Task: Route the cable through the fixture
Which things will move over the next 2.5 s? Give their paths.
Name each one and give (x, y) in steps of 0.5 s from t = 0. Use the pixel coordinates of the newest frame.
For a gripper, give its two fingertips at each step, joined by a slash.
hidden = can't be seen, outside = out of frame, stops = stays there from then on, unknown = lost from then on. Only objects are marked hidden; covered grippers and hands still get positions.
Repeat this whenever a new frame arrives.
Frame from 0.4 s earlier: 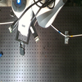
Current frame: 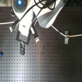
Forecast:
white cable with colored marks: (41, 22) (41, 21) (41, 21) (40, 21) (40, 20) (40, 20)
robot's right gripper: (31, 22)/(31, 21) (32, 26)/(32, 26) (26, 25)/(27, 24) (23, 23)/(24, 23) (22, 22)/(23, 22) (21, 21)/(22, 20)

